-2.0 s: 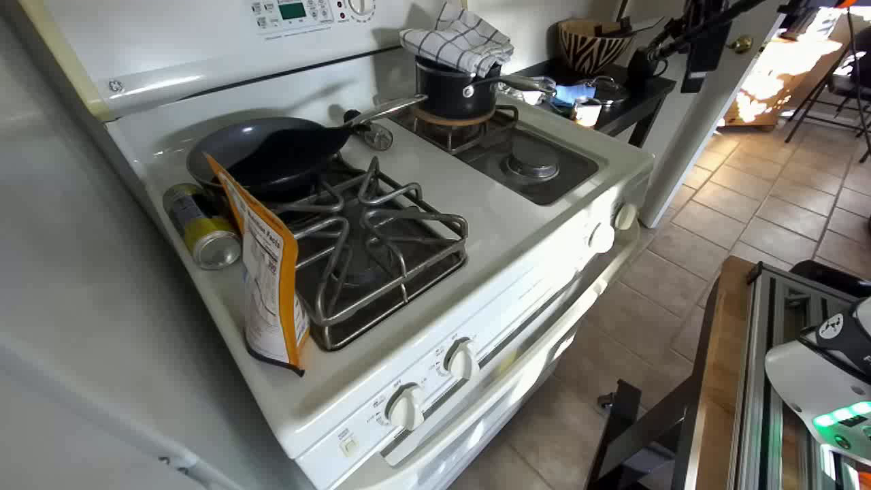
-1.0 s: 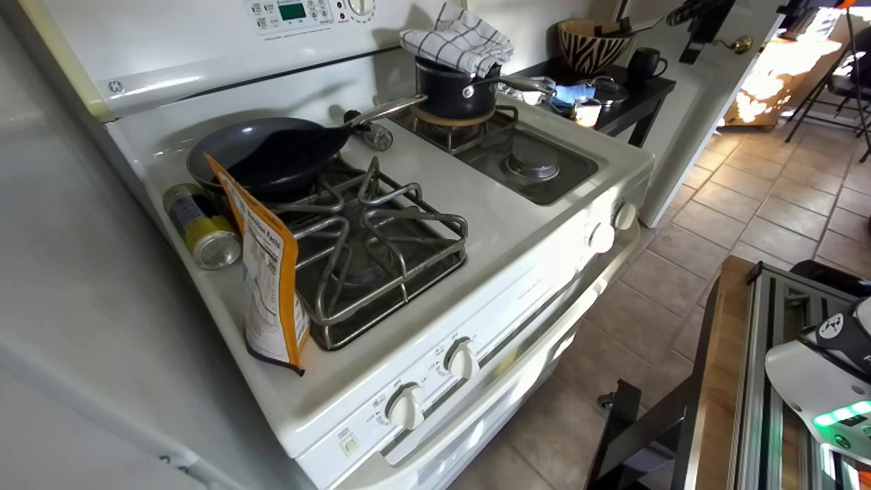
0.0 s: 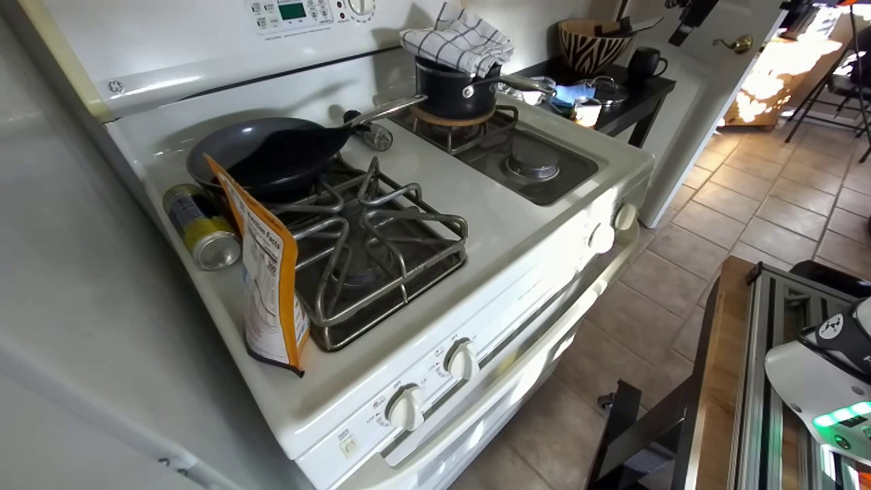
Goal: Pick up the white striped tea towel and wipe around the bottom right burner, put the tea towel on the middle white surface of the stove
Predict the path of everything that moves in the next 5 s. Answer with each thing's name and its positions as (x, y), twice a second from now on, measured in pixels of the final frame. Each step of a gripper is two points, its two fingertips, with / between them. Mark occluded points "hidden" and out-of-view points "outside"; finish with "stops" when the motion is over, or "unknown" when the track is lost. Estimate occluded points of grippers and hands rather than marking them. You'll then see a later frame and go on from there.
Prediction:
gripper: (682, 18)/(673, 41) (682, 18)/(673, 41) (680, 19)/(671, 41) outside outside outside outside outside (478, 5)/(478, 8) (468, 21)/(468, 25) (461, 34)/(461, 39)

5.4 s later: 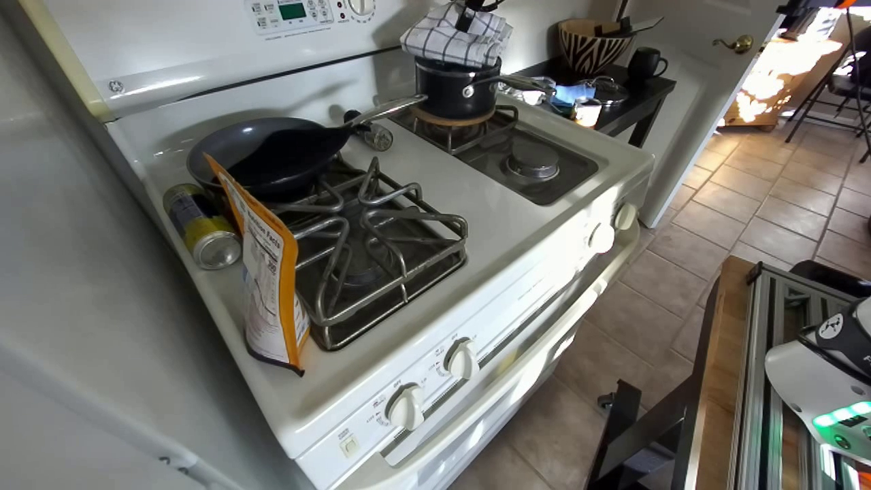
white striped tea towel: (456, 37) (457, 27) (476, 3) (519, 2) (576, 34) (612, 65) (615, 80) (602, 88) (580, 89) (571, 92) (573, 102)
gripper: (458, 30)/(458, 31) (459, 21)/(459, 22) outside outside (578, 14)/(580, 15) (608, 63)/(607, 65) (614, 63)/(611, 66) (603, 75)/(600, 78) (575, 76)/(573, 77) (576, 78)/(574, 79) (568, 93)/(566, 94)

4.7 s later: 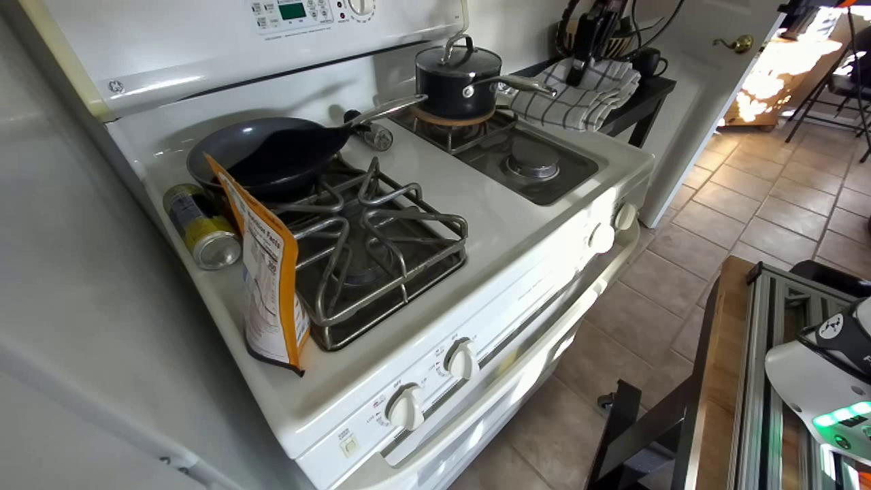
white striped tea towel: (569, 94) (575, 107) (577, 110) (581, 124) (587, 140) (592, 139) (598, 138) (604, 139) (617, 154) (615, 164) (598, 168)
gripper: (574, 84)/(571, 85) (574, 95)/(572, 96) (576, 98)/(574, 99) (575, 112)/(573, 113) (586, 133)/(584, 135) (566, 129)/(563, 131) (558, 121)/(555, 123) (604, 134)/(602, 138) (632, 154)/(631, 157) (610, 160)/(609, 162) (593, 165)/(592, 168)

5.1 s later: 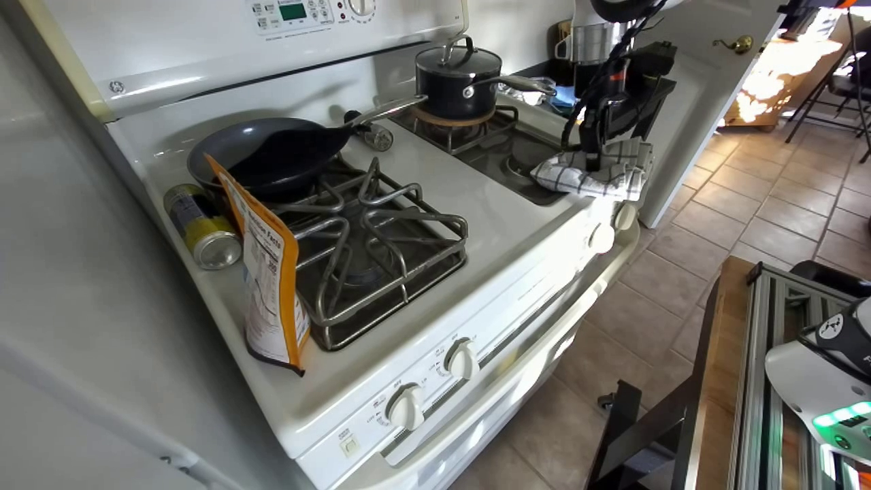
white striped tea towel: (596, 169) (594, 155) (573, 143) (568, 135) (590, 136) (615, 134) (625, 104) (600, 42) (560, 7) (557, 29) (558, 46)
gripper: (594, 167)/(592, 170) (588, 157)/(585, 159) (561, 143)/(557, 145) (551, 135)/(547, 137) (581, 133)/(577, 136) (619, 136)/(617, 139) (621, 96)/(617, 99) (604, 20)/(600, 22) outside outside (556, 27)/(561, 31)

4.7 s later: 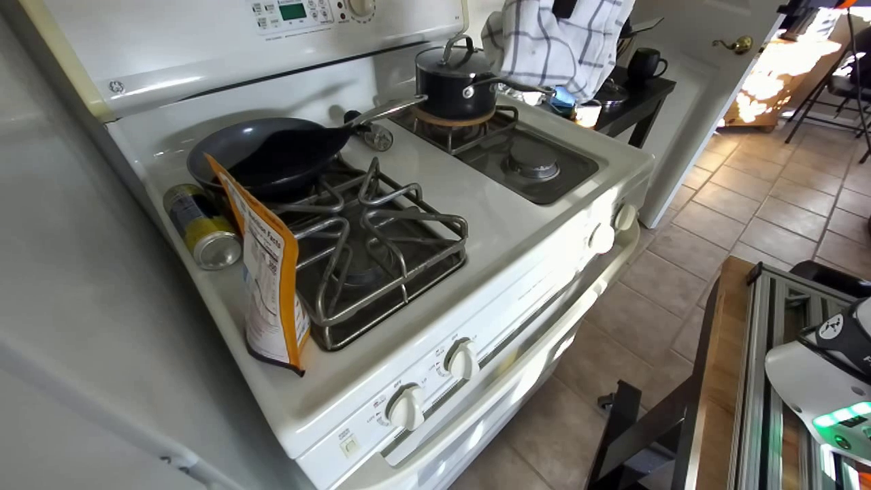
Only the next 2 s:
white striped tea towel: (559, 42) (558, 47) (522, 112) (500, 170) (506, 196)
gripper: (554, 16)/(558, 19) (555, 28)/(561, 31) (502, 95)/(510, 100) (493, 146)/(500, 150) (495, 186)/(502, 190)

